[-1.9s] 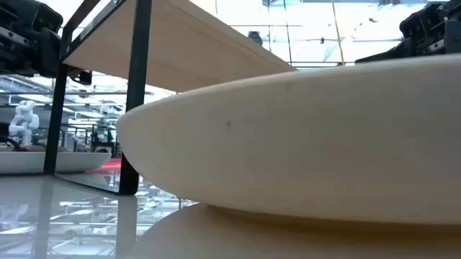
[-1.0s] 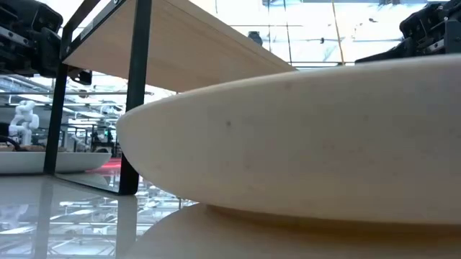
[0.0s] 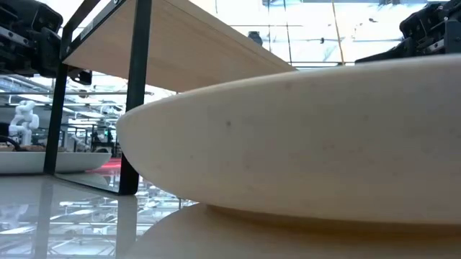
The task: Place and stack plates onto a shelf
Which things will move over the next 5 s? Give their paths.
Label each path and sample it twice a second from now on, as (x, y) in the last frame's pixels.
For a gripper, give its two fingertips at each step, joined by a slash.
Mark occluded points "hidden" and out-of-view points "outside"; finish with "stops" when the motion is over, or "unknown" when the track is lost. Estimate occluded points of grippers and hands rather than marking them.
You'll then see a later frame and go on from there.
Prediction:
robot's left gripper: (115, 50)/(115, 50) (115, 50)/(115, 50) (115, 50)/(115, 50) (115, 50)/(115, 50) (115, 50)/(115, 50) (115, 50)/(115, 50) (115, 50)/(115, 50) (117, 49)/(117, 49) (120, 34)/(119, 34) outside (131, 22)/(131, 21)
robot's right gripper: (359, 69)/(359, 69) (359, 68)/(359, 68) (359, 68)/(359, 68) (358, 49)/(358, 49) outside outside outside (328, 7)/(328, 7) (334, 34)/(334, 34) (337, 51)/(337, 51) (369, 56)/(369, 56)

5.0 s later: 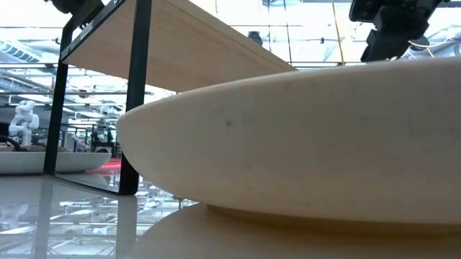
pink plate: hidden hidden hidden hidden hidden hidden (431, 20) (336, 23) (300, 46) (282, 62) (281, 67)
robot's left gripper: (131, 22)/(131, 21) (109, 50)/(109, 50) (105, 47)/(105, 47) (106, 47)/(106, 46) (106, 47)/(106, 47) (110, 47)/(110, 46) (114, 44)/(114, 44) (99, 61)/(99, 61) (76, 52)/(75, 52) (71, 50)/(71, 49) (70, 49)/(70, 49)
robot's right gripper: (369, 56)/(369, 56) (408, 70)/(408, 70) (442, 106)/(429, 112) (451, 138)/(427, 142) (448, 152)/(445, 152) (451, 112)/(451, 112) (405, 36)/(405, 37) (332, 39)/(332, 39) (294, 65)/(294, 65) (286, 77)/(286, 77) (286, 77)/(286, 79)

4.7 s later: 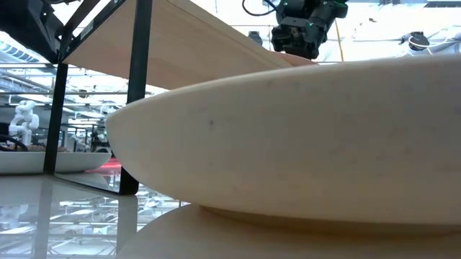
pink plate: (279, 67) (283, 66) (286, 66) stops
robot's left gripper: (71, 50)/(71, 49) (65, 47)/(64, 47) (55, 54)/(55, 53) (57, 57)/(57, 56) (58, 54)/(58, 54) (55, 60)/(54, 59) outside outside outside outside outside
robot's right gripper: (286, 78)/(286, 78) (282, 76)/(283, 78) (290, 52)/(290, 54) (284, 81)/(284, 81) (279, 83)/(279, 83) (280, 50)/(280, 50) (292, 15)/(292, 15) outside outside stops

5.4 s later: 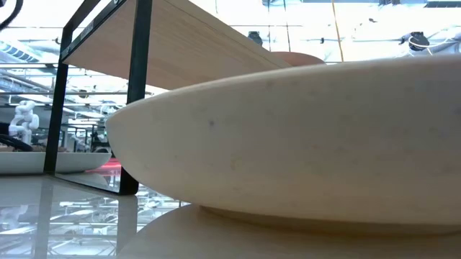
robot's left gripper: outside outside outside outside (174, 26)/(174, 26) (178, 42)/(178, 42) (175, 51)/(175, 50) (171, 52)/(171, 51) (174, 54)/(174, 53) (174, 59)/(175, 52) (176, 50)/(177, 46)

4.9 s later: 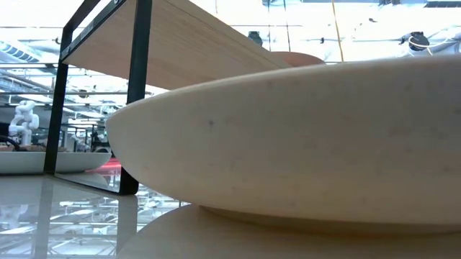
cream plate: (313, 140) (313, 140) (313, 140) (313, 140) (313, 140) (313, 140) (314, 142) (322, 132) (339, 61) hidden hidden
robot's left gripper: (176, 55)/(177, 50) (160, 51)/(160, 49) (151, 54)/(151, 53) (152, 57)/(151, 55) (147, 71)/(146, 69) (144, 75)/(143, 74) (145, 74)/(144, 73) (146, 73)/(145, 71) (138, 77)/(137, 76) (130, 68)/(129, 65) (134, 64)/(133, 62)
robot's right gripper: outside outside outside outside outside/(456, 17) outside outside outside outside outside outside

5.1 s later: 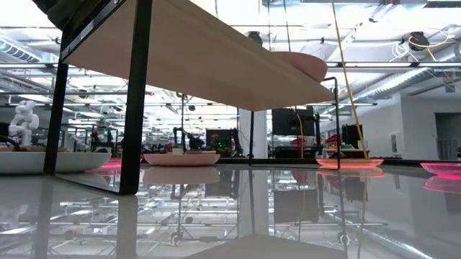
cream plate: hidden (284, 0) (275, 27) (278, 44) (280, 54) (281, 55) (283, 55) (284, 60) stops
robot's left gripper: (134, 65)/(133, 63) (134, 64)/(133, 63) (135, 64)/(133, 62) (135, 64)/(133, 62) (135, 64)/(133, 62) (139, 69)/(137, 68) (139, 69)/(137, 68) (139, 69)/(137, 68) (138, 70)/(136, 69) (139, 82)/(138, 82) (128, 118)/(129, 119)
robot's right gripper: outside outside (300, 14)/(300, 14) (297, 38)/(297, 38) (299, 51)/(299, 51) (301, 50)/(300, 50) (306, 45)/(304, 46) (305, 33)/(298, 36) outside/(308, 5) outside outside/(309, 1)

